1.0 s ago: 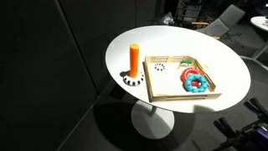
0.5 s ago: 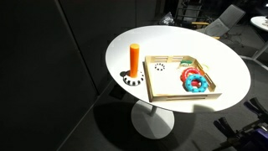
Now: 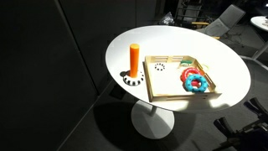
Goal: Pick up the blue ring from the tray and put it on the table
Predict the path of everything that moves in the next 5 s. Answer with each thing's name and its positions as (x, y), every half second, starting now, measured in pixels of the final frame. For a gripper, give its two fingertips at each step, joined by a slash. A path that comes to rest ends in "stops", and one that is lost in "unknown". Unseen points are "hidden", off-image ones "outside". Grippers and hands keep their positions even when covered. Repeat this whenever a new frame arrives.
blue ring: (196, 83) (196, 83) (196, 83) (196, 83) (196, 83) (196, 83) (196, 83) (195, 84) (195, 84) (192, 84) (188, 85)
gripper: outside outside/(255, 40) (246, 42)/(225, 48) (244, 46)/(222, 52) (239, 53)/(219, 61) (226, 61)/(209, 68) (219, 70)/(204, 77) (209, 73)/(195, 80) (200, 75)/(189, 81) (193, 74)/(189, 76) (192, 71)/(191, 71)

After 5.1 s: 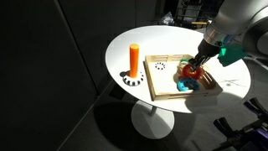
blue ring: (188, 85) (188, 85) (188, 85) (188, 85) (188, 85) (188, 84) (191, 72) (194, 61) (206, 64) (218, 68) (228, 71)
gripper: (192, 71)/(192, 71) (198, 70)/(190, 74) (204, 72)/(190, 78) (205, 74)/(192, 81) (204, 77)/(190, 83) (198, 82)/(190, 85) (193, 74)/(188, 76) (201, 59)/(196, 60) (225, 53)/(219, 55) (239, 61)/(232, 63) (246, 64)/(232, 68)

